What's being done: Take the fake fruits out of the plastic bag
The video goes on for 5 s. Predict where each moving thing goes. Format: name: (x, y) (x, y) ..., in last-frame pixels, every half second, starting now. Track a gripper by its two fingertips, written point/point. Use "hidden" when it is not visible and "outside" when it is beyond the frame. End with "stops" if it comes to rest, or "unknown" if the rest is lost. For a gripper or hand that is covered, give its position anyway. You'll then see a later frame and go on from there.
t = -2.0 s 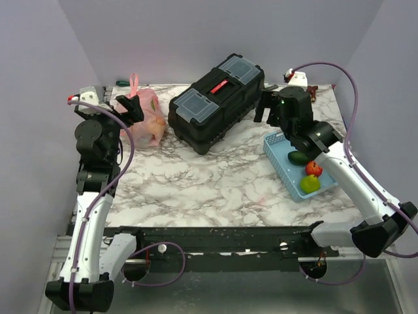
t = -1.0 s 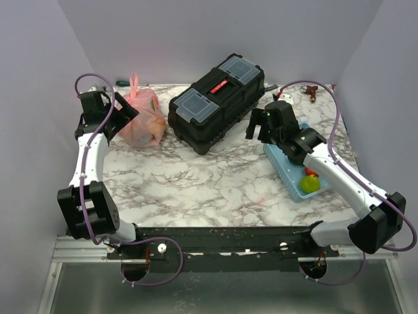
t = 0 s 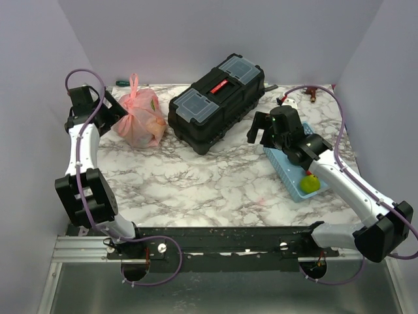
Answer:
pink plastic bag: (141, 118) (142, 118) (148, 127) (164, 155) (181, 180) (192, 193) (194, 195) stops
robot's left gripper: (109, 126)/(125, 112) (131, 128)/(134, 121) (145, 131)/(145, 130) (172, 170)/(172, 170) (201, 206)/(201, 206) (216, 202)/(227, 201) (177, 186)/(198, 188) (173, 179)/(193, 186) (186, 186)/(194, 191) (192, 191)/(192, 191) (192, 189)/(192, 190)
robot's right gripper: (249, 134)/(272, 138) (247, 135)/(269, 140) (234, 146)/(254, 149) (215, 180)/(233, 180) (213, 179)/(233, 179) (224, 185)/(243, 182) (214, 186)/(230, 178) (203, 185)/(218, 177) (202, 184)/(216, 178) (196, 188)/(209, 184) (207, 179)/(208, 179)

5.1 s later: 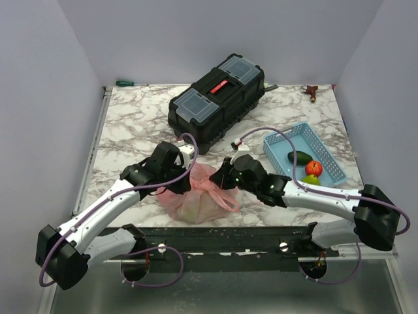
pink plastic bag: (197, 195) (202, 188) (202, 188) (202, 188) (204, 187) (210, 184) (210, 186) (210, 188) (210, 188) (210, 186) (210, 184)
robot's left gripper: (190, 187)/(190, 187) (182, 177)/(182, 177) (180, 176)/(180, 176) (180, 176)/(181, 176) (178, 174)/(179, 174) (177, 172)/(183, 174) (190, 149)/(207, 160) (194, 165)/(207, 176) (193, 165)/(202, 172) (187, 160)/(188, 160) (173, 151)/(173, 151)
robot's right gripper: (211, 177)/(211, 177) (222, 173)/(222, 173) (216, 167)/(224, 164) (198, 177)/(208, 173) (213, 170)/(214, 170) (224, 168)/(224, 168) (219, 171)/(219, 171) (215, 174)/(215, 174) (214, 173)/(214, 173) (217, 168)/(217, 168) (224, 169)/(227, 168)

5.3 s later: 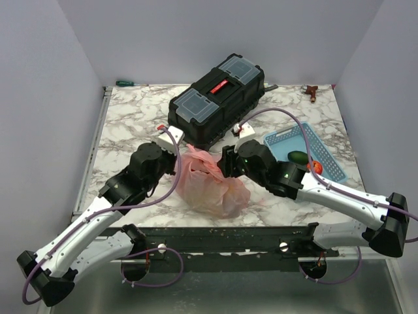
pink plastic bag: (210, 183) (210, 186) (210, 186) (210, 187) (209, 185) (208, 183) (208, 181) (208, 180) (206, 178) (199, 172) (194, 174)
robot's left gripper: (177, 151)/(177, 151) (182, 152)/(198, 162) (194, 158)/(194, 158) (192, 155)/(203, 163) (196, 157)/(196, 157) (182, 152)/(182, 152) (182, 152)/(182, 152) (185, 151)/(185, 152) (181, 149)/(181, 149) (162, 144)/(162, 144) (170, 122)/(194, 135)
robot's right gripper: (218, 163)/(229, 159) (211, 172)/(224, 166) (203, 175)/(219, 168) (212, 175)/(223, 170) (225, 168)/(227, 167) (225, 166)/(228, 166) (220, 158)/(239, 153) (211, 162)/(221, 158) (226, 157)/(227, 157) (234, 149)/(234, 149) (223, 153)/(223, 153)

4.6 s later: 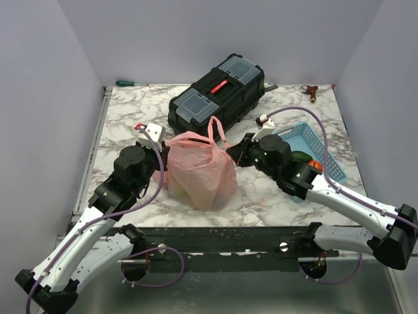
pink plastic bag: (197, 170) (193, 175) (195, 177) (194, 177) (196, 175) (196, 157) (202, 164) (202, 164) (202, 164) (202, 161) (203, 155)
robot's left gripper: (165, 145)/(169, 146) (174, 114)/(198, 129) (178, 138)/(200, 155) (176, 134)/(198, 148) (165, 131)/(165, 131) (160, 134)/(161, 134) (183, 142)/(184, 142) (183, 141)/(183, 142) (182, 141)/(182, 141) (178, 139)/(179, 140) (153, 133)/(153, 133)
robot's right gripper: (228, 150)/(228, 150) (223, 153)/(223, 153) (223, 154)/(223, 154) (221, 156)/(221, 156) (225, 153)/(225, 153) (204, 126)/(206, 125) (220, 151)/(238, 147) (193, 165)/(212, 155) (192, 138)/(211, 132) (197, 134)/(199, 134) (234, 97)/(234, 97)

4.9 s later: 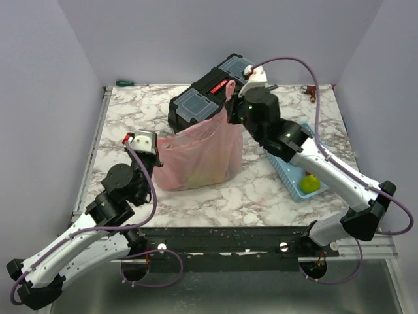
pink plastic bag: (201, 151) (206, 167) (208, 169) (209, 171) (208, 171) (209, 169) (217, 166) (219, 165) (216, 166) (216, 166) (214, 169)
robot's left gripper: (155, 133)/(155, 133) (170, 137)/(171, 137) (184, 144)/(184, 144) (184, 144)/(184, 144) (184, 144)/(184, 144) (176, 141)/(177, 141) (182, 144)/(182, 144) (184, 145)/(185, 145) (185, 145)/(186, 145) (189, 147)/(189, 147) (191, 148)/(192, 149)
robot's right gripper: (225, 104)/(225, 104) (247, 136)/(249, 136) (258, 135)/(278, 133) (203, 158)/(219, 150) (227, 156)/(236, 154) (276, 140)/(276, 140) (273, 119)/(279, 119) (255, 112)/(274, 108) (212, 155)/(224, 150) (212, 168)/(224, 164) (205, 179)/(222, 173)

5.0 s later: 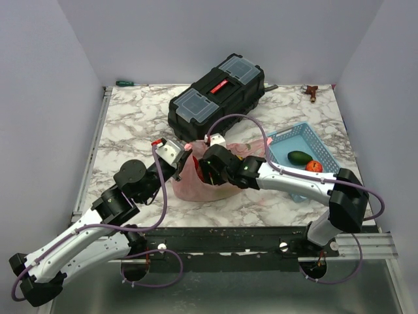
green apple: hidden hidden hidden hidden (218, 159) (221, 149) (258, 132) (286, 148) hidden hidden (280, 147)
robot's right gripper: (205, 179)/(221, 172) (207, 190)/(224, 183) (202, 186)/(218, 180) (204, 184)/(221, 178) (209, 166)/(227, 162) (212, 158)/(228, 154) (243, 130)/(259, 128) (277, 153)/(297, 157) (280, 153)/(300, 159) (280, 145)/(297, 151) (273, 144)/(290, 149)

